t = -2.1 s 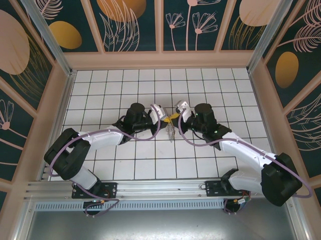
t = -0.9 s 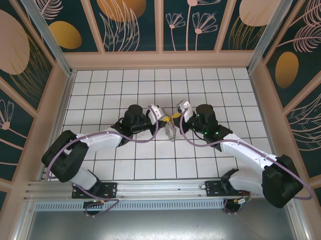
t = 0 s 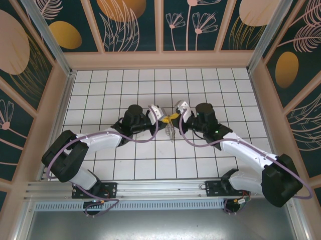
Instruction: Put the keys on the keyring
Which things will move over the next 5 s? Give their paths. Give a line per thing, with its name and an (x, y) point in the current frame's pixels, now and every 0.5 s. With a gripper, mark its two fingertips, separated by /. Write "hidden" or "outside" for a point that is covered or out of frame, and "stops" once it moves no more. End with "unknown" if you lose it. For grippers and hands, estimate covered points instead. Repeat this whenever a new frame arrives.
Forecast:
key with red tag: hidden hidden hidden hidden (174, 119) (175, 122) (175, 123) (175, 124) (176, 124) stops

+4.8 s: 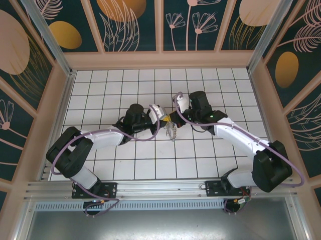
metal keyring plate with small rings: (169, 125) (169, 125) (170, 126) (170, 126) (170, 127) (171, 131) (172, 137) (173, 141) (171, 143) stops
robot's left gripper: (169, 119)/(169, 119) (169, 119)/(169, 119) (170, 119)/(170, 120) (170, 119)/(170, 120) (171, 120)/(171, 121) (177, 122)/(177, 123) (182, 134)/(182, 135) (185, 139)/(185, 142) (166, 128)/(170, 134) (151, 124)/(159, 128) (145, 124)/(154, 129)
robot's right gripper: (170, 115)/(170, 115) (171, 116)/(171, 116) (172, 116)/(172, 116) (175, 118)/(175, 118) (176, 116)/(178, 115) (190, 105)/(194, 104) (196, 108)/(200, 108) (192, 114)/(196, 114) (184, 123)/(188, 123) (181, 138)/(186, 139) (180, 147)/(185, 147)

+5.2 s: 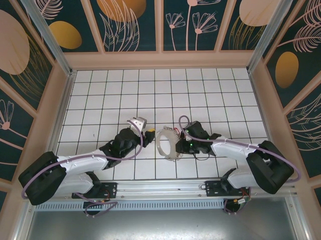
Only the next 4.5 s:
metal keyring plate with small rings: (169, 143) (156, 137) stops
black-headed key: (182, 134) hidden (175, 134) stops
robot's left gripper: (145, 125)/(154, 129) (138, 125)/(150, 128) (129, 121)/(145, 124) (119, 119)/(136, 119) (99, 109)/(117, 106) (88, 110)/(106, 108) (88, 111)/(106, 110) (87, 109)/(105, 107) stops
robot's right gripper: (177, 149)/(181, 149) (159, 138)/(162, 138) (175, 116)/(180, 116) (215, 108)/(224, 111) (225, 113)/(234, 116) (220, 111)/(230, 112) (217, 107)/(234, 110) stops

